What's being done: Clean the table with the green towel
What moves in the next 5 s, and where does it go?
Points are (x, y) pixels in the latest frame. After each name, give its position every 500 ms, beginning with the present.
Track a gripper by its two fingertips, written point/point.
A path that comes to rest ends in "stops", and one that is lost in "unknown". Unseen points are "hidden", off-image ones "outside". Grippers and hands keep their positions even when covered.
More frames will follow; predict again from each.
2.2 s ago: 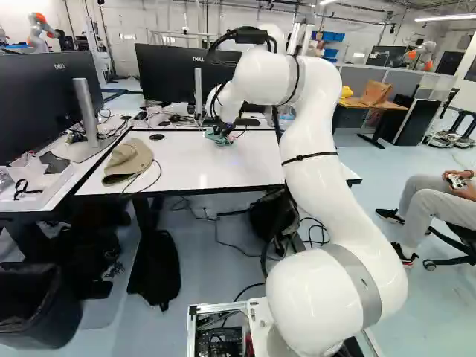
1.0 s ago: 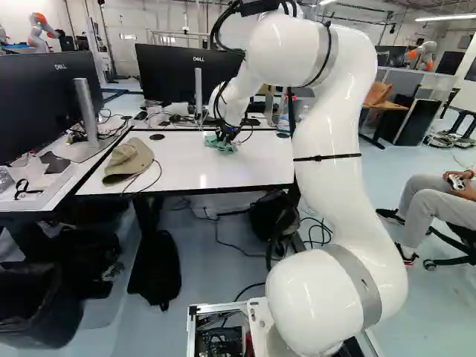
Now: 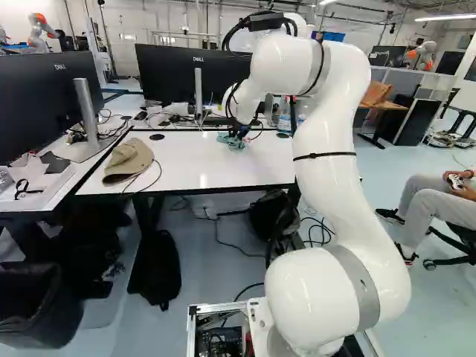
green towel: (231, 141) (229, 137) (223, 137) (219, 139) (219, 142) (224, 145) (228, 147) (230, 149) (237, 152) (242, 154) (243, 153)
robot's right gripper: (232, 142)/(236, 142) (229, 139)/(233, 139) (221, 138)/(225, 138) (215, 141)/(219, 140) (215, 145)/(220, 144) (222, 148)/(227, 148) (225, 147)/(230, 147) (229, 145)/(234, 145) (237, 149)/(241, 148) (244, 151)/(249, 151) (244, 151)/(249, 151)

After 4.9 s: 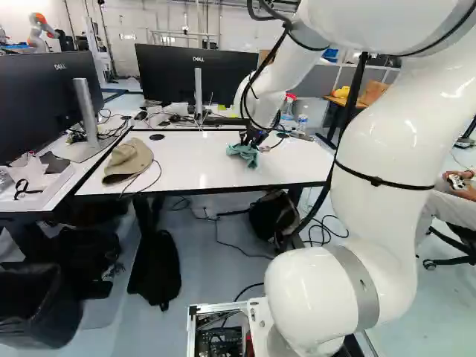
green towel: (242, 154) (245, 150) (254, 140) (261, 135) (262, 132) (260, 129) (260, 132) (261, 144) stops
robot's right gripper: (244, 151)/(249, 151) (246, 147)/(252, 147) (256, 137)/(260, 137) (263, 132)/(268, 132) (265, 128)/(269, 129) (262, 125)/(267, 125) (258, 123)/(269, 124) (253, 121)/(276, 123) (250, 122)/(274, 124) (243, 125)/(268, 126) (238, 128)/(264, 128)

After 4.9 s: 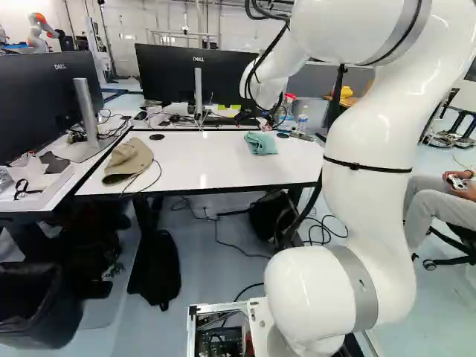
robot's right gripper: (239, 127)/(264, 128) (235, 131)/(261, 131) (234, 135)/(262, 135) (238, 140)/(267, 140) (239, 142)/(268, 142) (239, 143)/(269, 143) (239, 146)/(269, 146) (240, 151)/(270, 151) (242, 156)/(272, 156) (243, 160)/(274, 160) (244, 162)/(276, 162)

